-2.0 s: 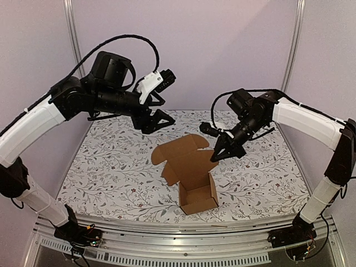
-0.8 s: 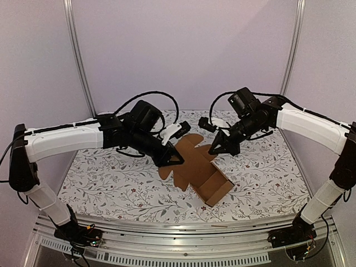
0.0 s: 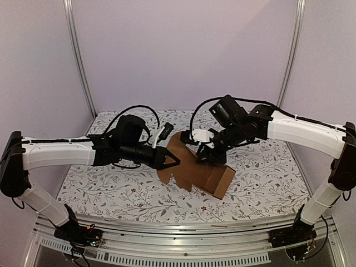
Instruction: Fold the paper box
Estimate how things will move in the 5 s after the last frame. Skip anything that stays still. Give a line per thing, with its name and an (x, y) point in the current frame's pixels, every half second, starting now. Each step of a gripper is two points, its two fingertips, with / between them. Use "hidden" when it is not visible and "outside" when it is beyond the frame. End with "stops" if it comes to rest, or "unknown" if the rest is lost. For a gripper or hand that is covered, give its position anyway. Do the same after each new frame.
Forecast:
brown cardboard box: (195, 169) (193, 163) (193, 159) (187, 153) (179, 154) (179, 154) (179, 158) (180, 161) (183, 161) stops
robot's left gripper: (179, 161)/(179, 161) (179, 162)/(180, 162) (179, 159)/(179, 159) (171, 152)/(171, 152) (165, 147)/(165, 147) (166, 149)/(166, 149) (164, 155)/(164, 155) (168, 156)/(168, 156) (177, 153)/(177, 153) (175, 143)/(177, 144) (171, 129)/(179, 135)
robot's right gripper: (196, 162)/(197, 156) (192, 167)/(193, 157) (185, 175)/(186, 164) (194, 173)/(194, 160) (187, 175)/(187, 160) (177, 175)/(178, 162) (180, 166)/(181, 158) (181, 174)/(182, 165) (189, 181)/(189, 172) (210, 154)/(213, 145) (205, 140)/(210, 130)

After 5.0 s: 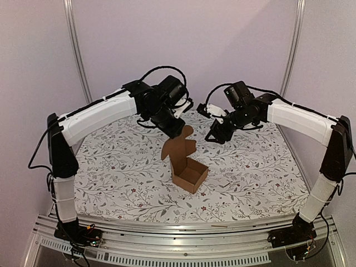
brown cardboard box: (185, 162) (185, 162) (183, 165) (181, 166) (179, 167) (178, 165) (180, 159) (180, 149) (179, 150) (177, 153) (177, 155)
robot's left gripper: (173, 130)/(180, 135) (141, 154)/(158, 156) (153, 172)/(169, 174) (155, 169)/(166, 169) (159, 169)/(164, 168) (160, 165)/(162, 165) (163, 154)/(163, 154) (166, 140)/(166, 140) (169, 138)/(169, 138) (168, 144)/(168, 144) (163, 148)/(163, 148)
robot's right gripper: (207, 139)/(212, 129) (194, 144)/(197, 136) (194, 147)/(195, 146) (191, 149)/(191, 148) (190, 149)/(192, 146) (187, 150)/(188, 149) (188, 146)/(188, 146) (190, 135)/(190, 135) (193, 136)/(193, 136) (191, 141)/(192, 141) (184, 151)/(190, 150)

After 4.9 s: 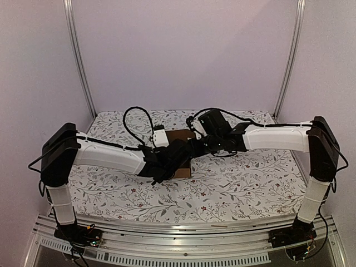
brown cardboard box: (176, 155) (177, 155) (180, 155) (187, 155) (187, 154) (185, 151) (186, 152) (184, 154) (183, 155) (180, 157) (176, 167)
robot's left gripper: (163, 147)/(163, 147) (162, 150)/(162, 150) (166, 148)/(166, 148) (174, 146)/(174, 146) (174, 145)/(174, 145) (172, 144)/(172, 144) (173, 143)/(173, 143) (172, 145)/(172, 145) (171, 146)/(171, 146) (168, 147)/(173, 150) (157, 177)/(166, 184)
robot's right gripper: (185, 150)/(190, 149) (192, 158)/(198, 156) (216, 158)/(222, 153) (217, 152)/(219, 142) (202, 150)/(202, 140) (197, 145)/(200, 136) (217, 153)/(218, 142) (206, 139)/(205, 123) (192, 143)/(192, 132) (189, 146)/(189, 145) (184, 161)/(184, 159)

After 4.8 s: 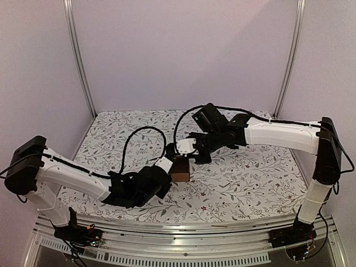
brown cardboard box: (176, 166) (177, 168) (177, 169) (177, 170) (177, 170) (177, 171) (175, 172) (175, 175) (182, 181) (187, 184) (189, 184)
robot's left gripper: (162, 170)/(170, 175) (140, 165)/(153, 172) (134, 145)/(148, 148) (139, 143)/(153, 145) (142, 158)/(155, 158) (123, 157)/(136, 155) (122, 161)/(135, 159) (124, 161)/(136, 159) (123, 162)/(136, 160) (123, 162)/(136, 161) (131, 162)/(143, 161)
robot's right gripper: (185, 157)/(184, 155) (184, 168)/(184, 164) (190, 183)/(188, 174) (193, 178)/(191, 162) (191, 172)/(190, 156) (185, 186)/(183, 173) (182, 175)/(182, 174) (181, 171)/(181, 170) (188, 170)/(188, 169) (196, 187)/(196, 184) (199, 200)/(195, 184)

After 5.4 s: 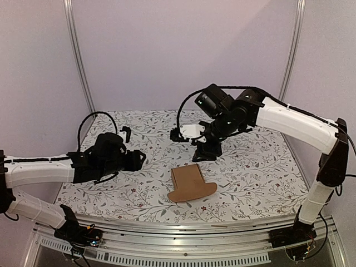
brown cardboard box: (190, 184) (190, 184) (190, 183) (191, 167) (192, 158) (193, 157) (193, 157) (193, 158) (195, 159) (196, 160) (197, 162)
robot's left gripper: (133, 156)/(146, 157) (142, 165)/(152, 168) (150, 177)/(160, 182) (156, 178)/(166, 185) (153, 180)/(164, 187) (159, 160)/(173, 167) (169, 126)/(179, 136) (180, 133)/(185, 142) (182, 132)/(185, 141) (186, 134)/(188, 141) (186, 142)/(186, 143)
robot's right gripper: (194, 161)/(193, 146) (186, 165)/(186, 157) (186, 169)/(186, 164) (192, 158)/(193, 158) (201, 163)/(202, 162) (213, 160)/(215, 159) (227, 145)/(234, 133) (230, 152)/(231, 139) (229, 160)/(230, 149) (226, 168)/(226, 155) (221, 162)/(222, 155)

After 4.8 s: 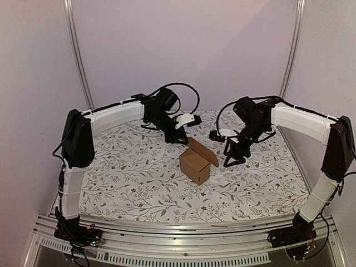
robot's left gripper: (186, 140)/(186, 143) (182, 148)/(182, 148) (184, 150)/(184, 150) (181, 149)/(181, 150) (180, 149)/(181, 149) (181, 149)/(182, 149) (181, 149)/(182, 150) (183, 151)/(187, 154) (180, 158)/(185, 163) (197, 185)/(200, 187) (203, 156)/(206, 158)
robot's right gripper: (225, 166)/(225, 155) (220, 156)/(221, 153) (214, 149)/(214, 149) (212, 154)/(216, 149) (221, 156)/(224, 144) (211, 138)/(216, 124) (204, 148)/(206, 135) (212, 150)/(214, 136) (209, 137)/(212, 124) (205, 144)/(207, 135) (215, 140)/(216, 137)

